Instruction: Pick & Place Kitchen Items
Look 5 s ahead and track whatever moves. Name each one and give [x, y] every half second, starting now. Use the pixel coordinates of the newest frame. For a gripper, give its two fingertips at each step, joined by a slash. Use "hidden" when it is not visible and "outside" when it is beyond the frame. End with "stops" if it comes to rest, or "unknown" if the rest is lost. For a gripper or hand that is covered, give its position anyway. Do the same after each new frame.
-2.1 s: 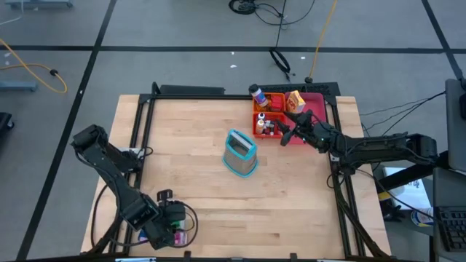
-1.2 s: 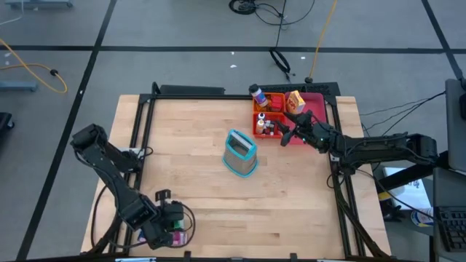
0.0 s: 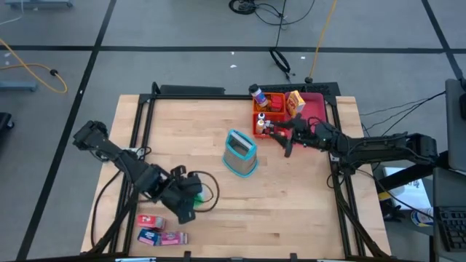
green carton: [196, 197] [219, 194] [235, 195] [240, 195] [242, 195] [244, 195] [250, 194] [259, 179] [278, 153] [300, 124] [316, 109]
robot's left gripper: [197, 197]/[197, 197] [221, 189]/[221, 190] [237, 189]/[237, 189] [246, 184]/[246, 184] [246, 185]/[246, 185] [246, 185]/[246, 185] [244, 190]/[244, 192] [243, 194]/[241, 202] [235, 205]/[233, 215] [233, 208]/[232, 217] [234, 204]/[233, 214]
robot's right gripper: [270, 132]/[273, 123] [269, 160]/[268, 148] [271, 180]/[267, 167] [258, 192]/[253, 179] [247, 190]/[245, 179] [247, 187]/[247, 186] [253, 186]/[253, 186] [265, 176]/[265, 176] [284, 149]/[284, 149] [307, 123]/[307, 123] [325, 112]/[325, 112]

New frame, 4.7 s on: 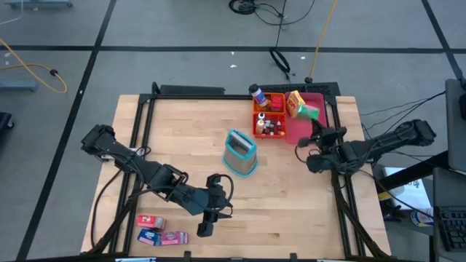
green carton: [308, 113] [322, 106] [321, 103] [316, 101] [314, 100] [308, 99] [304, 98] [304, 101] stops
robot's left gripper: [233, 208]/[232, 217] [234, 204]/[233, 214] [234, 204]/[233, 214] [235, 199]/[235, 209] [235, 199]/[235, 209] [235, 199]/[235, 209] [235, 199]/[235, 209] [235, 199]/[235, 209] [233, 200]/[232, 209] [218, 213]/[217, 223] [190, 240]/[188, 250]
robot's right gripper: [313, 118]/[313, 118] [329, 111]/[329, 111] [324, 108]/[324, 108] [321, 108]/[321, 108] [317, 107]/[317, 107] [312, 106]/[312, 106] [306, 104]/[310, 104] [297, 107]/[302, 106] [294, 108]/[300, 106] [288, 119]/[293, 116] [284, 130]/[288, 125]

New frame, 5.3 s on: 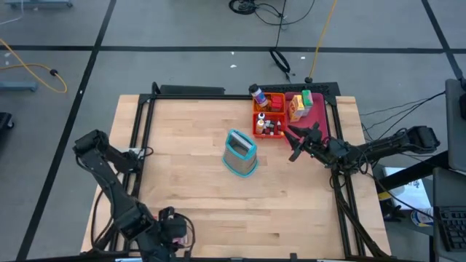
pink carton: [173, 238] [173, 238] [173, 237] [173, 237] [173, 239] [173, 239] [197, 226] [220, 214] [237, 205] [242, 203] [242, 203]
robot's left gripper: [183, 239]/[183, 248] [182, 237]/[183, 250] [179, 231]/[180, 244] [176, 227]/[178, 240] [175, 230]/[176, 242] [175, 234]/[175, 235] [191, 228]/[191, 228] [220, 213]/[220, 213] [235, 199]/[235, 199] [240, 199]/[240, 199] [239, 199]/[239, 199]
robot's right gripper: [284, 130]/[288, 126] [284, 130]/[288, 126] [284, 130]/[287, 126] [284, 131]/[287, 126] [284, 131]/[287, 126] [284, 131]/[287, 127] [281, 135]/[284, 130] [279, 160]/[278, 153] [271, 181]/[268, 174] [259, 195]/[255, 187] [260, 204]/[253, 190]

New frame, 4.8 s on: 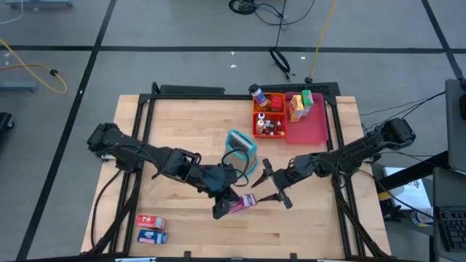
pink carton: [242, 203] [242, 202] [234, 203] [234, 204] [235, 202] [236, 204] [237, 204] [242, 201] [261, 185] [281, 159] [296, 143]
robot's left gripper: [239, 200]/[239, 200] [240, 198]/[240, 198] [239, 197]/[239, 197] [239, 198]/[239, 198] [240, 196]/[240, 196] [240, 196]/[240, 196] [240, 198]/[240, 199] [239, 195]/[238, 203] [226, 193]/[226, 205] [217, 200]/[218, 212] [217, 198]/[218, 210]
robot's right gripper: [258, 200]/[252, 187] [258, 205]/[251, 191] [248, 208]/[241, 193] [246, 207]/[240, 191] [244, 209]/[238, 193] [239, 205]/[236, 198] [239, 203]/[238, 200] [246, 202]/[244, 199] [261, 187]/[260, 184] [280, 163]/[281, 160] [302, 128]/[304, 126]

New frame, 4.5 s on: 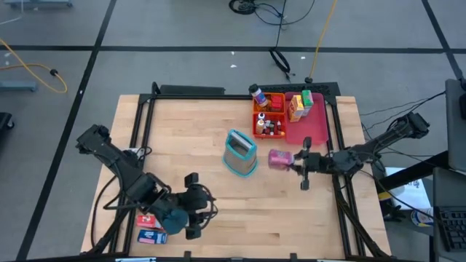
pink carton: [281, 159] [296, 143] [310, 126] [325, 109] [324, 106] [324, 102] [322, 101] [320, 102] [317, 102] [316, 106] [317, 109]
robot's left gripper: [217, 200]/[218, 212] [217, 198]/[218, 210] [217, 198]/[218, 210] [218, 196]/[219, 207] [218, 194]/[220, 206] [219, 193]/[221, 205] [221, 188]/[223, 200] [221, 187]/[224, 199] [221, 188]/[224, 199] [221, 188]/[224, 199] [218, 200]/[219, 212]
robot's right gripper: [280, 163]/[281, 160] [302, 128]/[304, 126] [314, 116]/[317, 115] [321, 112]/[324, 111] [324, 108]/[326, 109] [323, 105]/[326, 105] [319, 104]/[323, 104] [317, 104]/[325, 104] [314, 104]/[323, 104] [315, 101]/[325, 100] [307, 105]/[317, 102]

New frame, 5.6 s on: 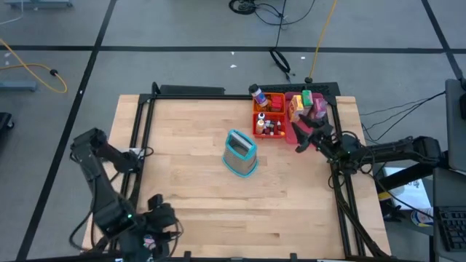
robot's left gripper: [181, 222]/[183, 234] [165, 235]/[167, 246] [162, 238]/[163, 249] [174, 231]/[176, 241] [185, 236]/[187, 247] [178, 232]/[177, 254] [167, 232]/[164, 256] [161, 227]/[160, 250] [162, 229]/[163, 252] [164, 230]/[165, 252] [168, 226]/[169, 249]

